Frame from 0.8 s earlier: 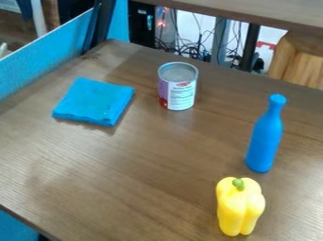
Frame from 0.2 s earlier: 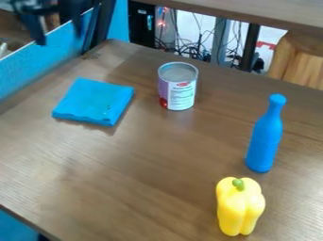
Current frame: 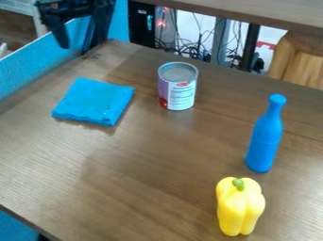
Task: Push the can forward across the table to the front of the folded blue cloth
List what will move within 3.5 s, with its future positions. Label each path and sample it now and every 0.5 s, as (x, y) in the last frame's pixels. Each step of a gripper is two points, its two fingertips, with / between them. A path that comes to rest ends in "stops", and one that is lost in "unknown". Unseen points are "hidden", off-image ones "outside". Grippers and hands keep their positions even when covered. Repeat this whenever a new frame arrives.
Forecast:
metal can with purple and white label: (178, 86) (178, 86) (177, 87) (176, 90) (175, 93) (163, 100) (142, 112) (108, 126)
black robot gripper: (66, 48)/(101, 42) (112, 47)/(146, 42) (144, 52)/(177, 49) (153, 66)/(185, 67) (162, 81)/(194, 85) (155, 87)/(186, 93) (138, 89)/(167, 95) (108, 105)/(135, 113)

